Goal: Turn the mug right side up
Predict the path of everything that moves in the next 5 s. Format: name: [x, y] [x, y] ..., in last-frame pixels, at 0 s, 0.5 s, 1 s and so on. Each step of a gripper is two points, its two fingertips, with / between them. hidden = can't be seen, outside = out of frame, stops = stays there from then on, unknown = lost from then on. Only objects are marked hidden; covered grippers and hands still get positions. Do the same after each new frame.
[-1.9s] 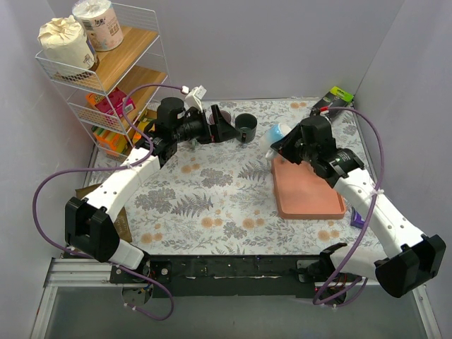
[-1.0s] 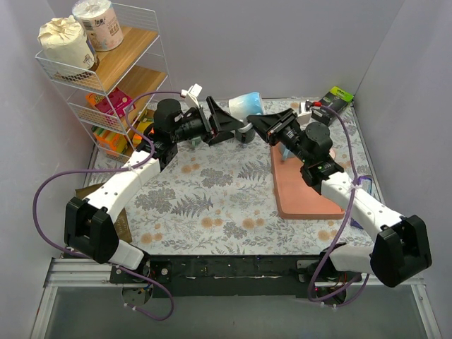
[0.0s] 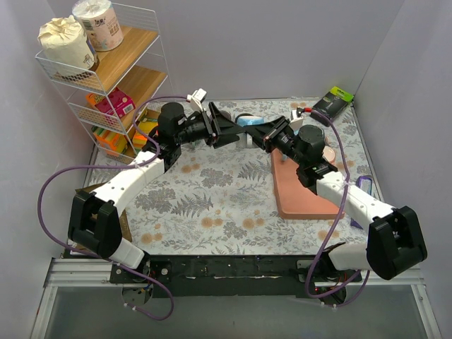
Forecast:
white and blue gradient mug: [250, 128] [250, 132] [250, 135] [249, 136] [249, 136] [247, 138] [228, 152] [222, 153] [217, 154] [214, 154] [220, 161]
robot's left gripper: [240, 138]/[245, 130] [251, 146]/[255, 146] [246, 145]/[252, 146] [244, 145]/[250, 146] [253, 147]/[257, 148] [254, 150]/[256, 150] [234, 145]/[237, 143] [224, 137]/[226, 133] [216, 136]/[217, 132] [215, 137]/[217, 134] [213, 144]/[216, 133]
robot's right gripper: [244, 127]/[244, 127] [244, 132]/[245, 132] [245, 132]/[246, 133] [244, 132]/[245, 133] [244, 132]/[244, 133] [244, 133]/[245, 138] [255, 137]/[265, 147] [231, 159]/[246, 153] [229, 154]/[241, 149] [222, 158]/[229, 156] [228, 156]/[228, 156]

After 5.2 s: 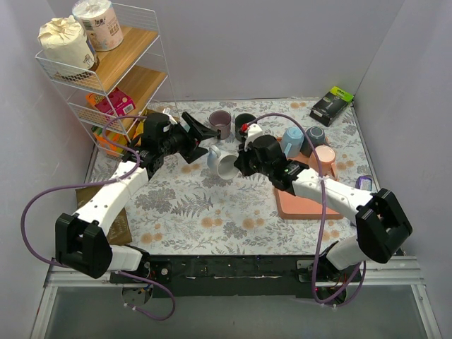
white and blue gradient mug: [223, 164] [230, 181] [236, 190] [237, 193] [236, 193] [236, 193] [236, 192] [232, 185] [210, 171] [184, 163] [183, 161]
robot's left gripper: [208, 150]/[217, 134] [207, 164]/[224, 163] [199, 167]/[217, 168] [198, 166]/[217, 167] [202, 166]/[220, 169] [229, 171]/[241, 176] [229, 178]/[235, 183] [227, 178]/[229, 179] [197, 164]/[199, 164] [169, 162]/[171, 161] [165, 158]/[174, 150]
robot's right gripper: [236, 163]/[236, 163] [239, 176]/[239, 176] [248, 186]/[248, 186] [246, 187]/[247, 186] [239, 183]/[248, 175] [283, 153]/[296, 151] [283, 157]/[296, 156] [284, 156]/[296, 155] [283, 156]/[295, 155] [283, 156]/[295, 156] [282, 159]/[294, 159]

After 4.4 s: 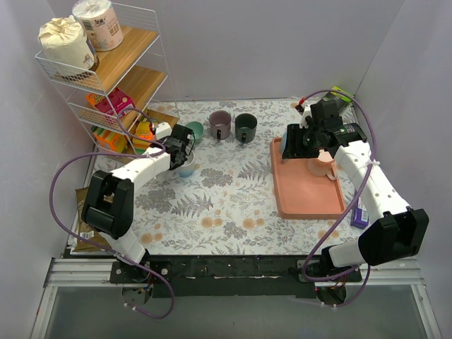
light blue faceted mug: [291, 143] [291, 143] [291, 143] [291, 143] [291, 143] [291, 143] [291, 143] [275, 125] [257, 95] [253, 86] [253, 88]
robot's left gripper: [171, 163]/[173, 162] [166, 158]/[172, 153] [166, 155]/[181, 144] [183, 142]/[205, 132] [187, 138]/[212, 130] [186, 136]/[212, 129] [188, 136]/[213, 129] [199, 136]/[223, 131] [235, 127]/[250, 129] [242, 120]/[252, 118] [248, 113]/[251, 112]
robot's right gripper: [283, 156]/[295, 156] [282, 159]/[294, 159] [284, 159]/[297, 159] [285, 151]/[299, 153] [283, 149]/[293, 152] [286, 153]/[290, 154] [286, 153]/[289, 154] [272, 136]/[274, 137] [250, 109]/[251, 110] [248, 101]/[248, 101] [248, 108]/[248, 108]

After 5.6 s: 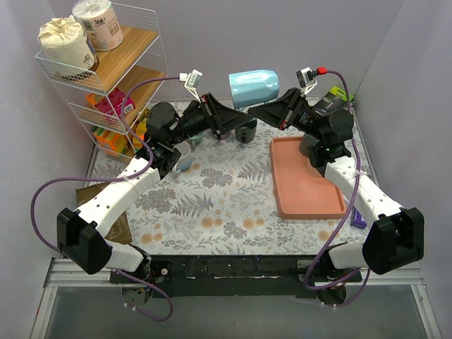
light blue faceted mug: [254, 88] [254, 89] [253, 93] [251, 100] [237, 110] [218, 132] [209, 148] [206, 152] stops
robot's left gripper: [250, 116]/[252, 116] [250, 117]/[252, 117] [250, 117]/[251, 117] [246, 123]/[248, 122] [232, 127]/[235, 125] [211, 145]/[214, 145] [205, 161]/[209, 160] [203, 160]/[206, 160] [198, 159]/[207, 160] [193, 143]/[216, 143] [202, 129]/[228, 129]
robot's right gripper: [249, 108]/[248, 108] [248, 110]/[247, 110] [247, 111]/[247, 111] [246, 117]/[247, 119] [244, 134]/[245, 139] [256, 140]/[264, 146] [267, 148]/[277, 154] [272, 152]/[283, 158] [283, 154]/[295, 160] [313, 154]/[329, 159] [322, 169]/[339, 170]

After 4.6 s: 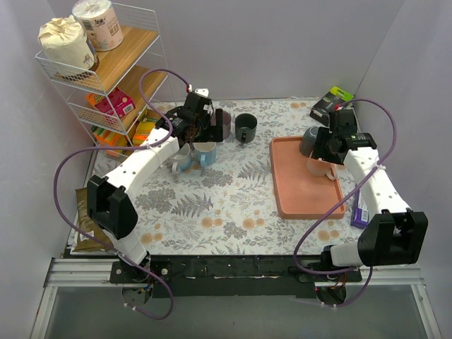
pink mug: [321, 161] [321, 161] [321, 161] [320, 161] [318, 161] [317, 161] [311, 150] [299, 125] [283, 102] [274, 97] [271, 98]
robot's left gripper: [194, 137]/[219, 137] [203, 129]/[229, 129] [204, 128]/[230, 129] [205, 130]/[230, 131] [205, 130]/[230, 131] [205, 131]/[230, 131] [209, 132]/[233, 133] [233, 133]/[252, 133] [263, 131]/[269, 129] [267, 127]/[269, 126] [267, 127]/[268, 125]
robot's right gripper: [317, 157]/[333, 161] [322, 168]/[338, 168] [325, 172]/[336, 171] [326, 173]/[332, 173] [321, 171]/[330, 171] [324, 171]/[325, 171] [317, 168]/[319, 168] [301, 137]/[302, 138] [278, 119]/[278, 120] [269, 117]/[270, 117] [267, 116]/[268, 117]

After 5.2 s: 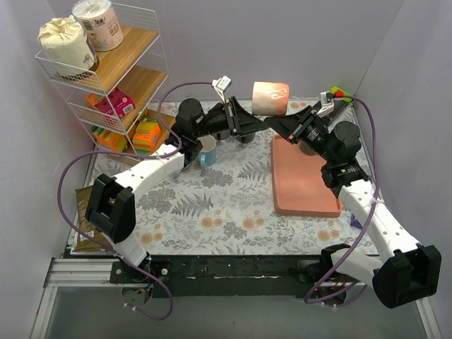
pink mug: [270, 99] [268, 105] [251, 118] [237, 136] [231, 148] [230, 153] stops
robot's left gripper: [267, 126]/[268, 125] [266, 127]/[267, 126] [247, 141]/[250, 141] [230, 152]/[233, 151] [225, 164]/[229, 164] [223, 169]/[226, 169] [224, 163]/[233, 165] [222, 150]/[242, 153] [224, 137]/[250, 140] stops
robot's right gripper: [266, 118]/[266, 119] [266, 119]/[267, 121] [272, 133]/[281, 140] [282, 148]/[293, 156] [284, 154]/[295, 162] [289, 151]/[302, 158] [307, 148]/[321, 156] [320, 139]/[337, 141] [324, 150]/[338, 146] [321, 153]/[332, 147] [320, 147]/[329, 141]

